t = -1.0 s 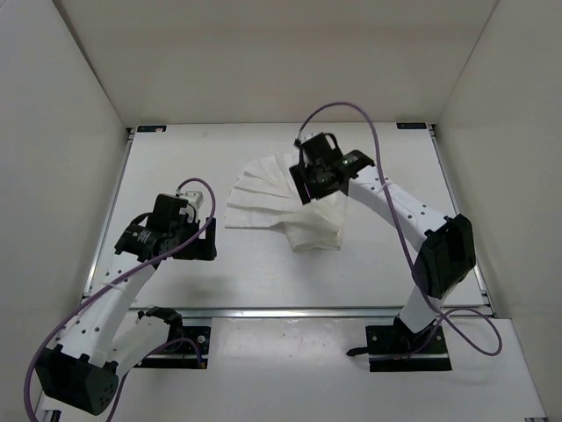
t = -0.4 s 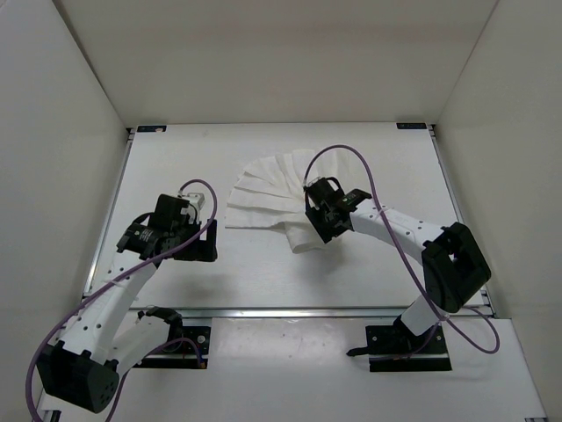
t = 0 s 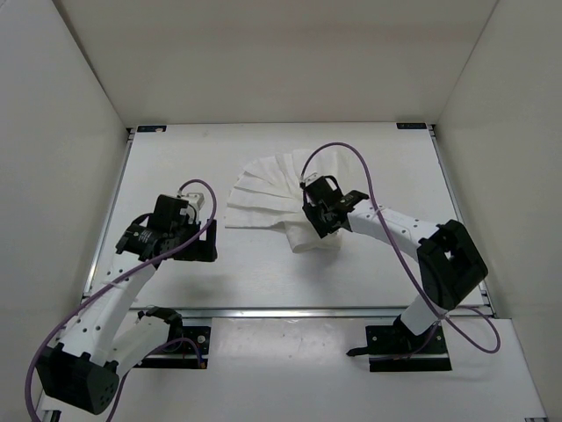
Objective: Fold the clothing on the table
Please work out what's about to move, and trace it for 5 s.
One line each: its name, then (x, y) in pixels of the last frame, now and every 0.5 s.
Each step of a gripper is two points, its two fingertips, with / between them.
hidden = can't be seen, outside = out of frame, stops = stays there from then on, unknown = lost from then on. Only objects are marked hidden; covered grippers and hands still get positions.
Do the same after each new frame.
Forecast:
white pleated skirt: (291, 197) (289, 196) (265, 178) (277, 219) (279, 222) (282, 220) (287, 216) (257, 212) (258, 160) (269, 134) (276, 193)
left gripper: (215, 221)/(215, 258) (209, 221)/(212, 258) (190, 238)/(195, 251) (195, 240)/(197, 246) (228, 256)/(230, 261) (244, 254)/(247, 259) (250, 242)/(253, 247) (227, 183)/(228, 187) (216, 127)/(217, 131) (221, 157)/(223, 166) (228, 225)/(237, 249)
right gripper: (305, 209)/(321, 237) (304, 221)/(319, 241) (241, 148)/(244, 153) (317, 248)/(319, 252) (323, 258)/(325, 261) (324, 255)/(326, 258) (326, 249)/(327, 252) (330, 213)/(331, 217) (319, 149)/(320, 153) (320, 165)/(323, 169) (321, 237)/(334, 244)

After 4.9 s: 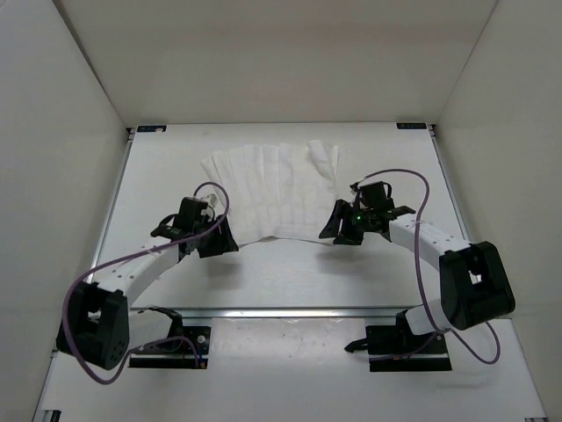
white pleated skirt: (276, 192) (276, 198) (277, 204) (279, 215) (286, 232) (288, 226) (289, 222) (289, 222) (293, 219) (282, 215) (273, 214)
left gripper: (228, 224)/(238, 250) (227, 228)/(235, 247) (226, 232)/(231, 244) (226, 240)/(228, 245) (226, 240)/(227, 243) (224, 202)/(217, 212) (228, 211)/(213, 223) (231, 236)/(227, 243) (243, 238)/(245, 243) (252, 235)/(254, 239) (250, 233)/(252, 237)
right gripper: (320, 236)/(334, 244) (325, 239)/(334, 245) (330, 241)/(335, 246) (336, 248)/(337, 252) (345, 253)/(346, 256) (348, 195)/(356, 204) (350, 205)/(364, 218) (344, 233)/(352, 241) (348, 223)/(351, 226) (303, 211)/(305, 215) (257, 216)/(264, 220)

